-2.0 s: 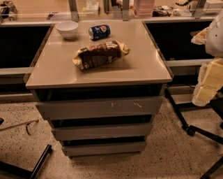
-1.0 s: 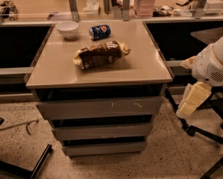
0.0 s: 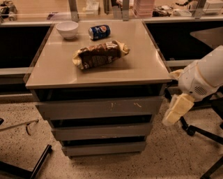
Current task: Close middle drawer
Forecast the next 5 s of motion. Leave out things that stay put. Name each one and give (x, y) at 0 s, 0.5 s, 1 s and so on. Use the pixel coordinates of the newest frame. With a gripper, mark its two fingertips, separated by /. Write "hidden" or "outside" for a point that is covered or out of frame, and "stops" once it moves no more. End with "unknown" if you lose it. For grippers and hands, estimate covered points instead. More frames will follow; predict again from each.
robot gripper: (170, 74)/(166, 123) (153, 93)/(147, 139) (147, 99)/(138, 143) (138, 106)/(129, 150) (128, 115)/(116, 159) (124, 120)/(111, 163) (118, 129)/(106, 170) (118, 128)/(106, 170) (119, 124)/(106, 163) (119, 120)/(105, 156) (117, 117)/(104, 151)

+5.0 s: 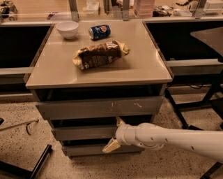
robot gripper: (117, 117)/(104, 151) (114, 118)/(102, 152) (111, 119)/(101, 153) (110, 120)/(100, 153) (109, 120)/(100, 153) (107, 123)/(99, 157) (104, 130)/(100, 168) (104, 128)/(99, 166) (106, 126)/(100, 162) (108, 123)/(102, 157) (108, 122)/(101, 155)

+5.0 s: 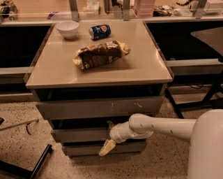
grey middle drawer: (102, 132) (102, 133) (102, 137) stops
robot gripper: (108, 122)/(101, 155) (105, 125)/(100, 159) (99, 136)/(95, 172) (100, 137)/(95, 174) (102, 142)/(97, 175) (106, 150)/(100, 177) (110, 158)/(103, 178) (109, 150)/(103, 177) (108, 142)/(102, 175) (107, 137)/(100, 174) (105, 139)/(98, 177)

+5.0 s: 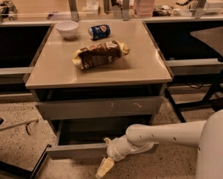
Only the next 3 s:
grey middle drawer: (103, 139) (103, 141) (103, 144) (103, 147) stops
robot gripper: (105, 139)/(98, 177) (105, 142)/(99, 178) (105, 148)/(99, 178) (106, 152)/(100, 178) (118, 145)/(111, 177) (136, 136)/(127, 174) (157, 127)/(146, 168)

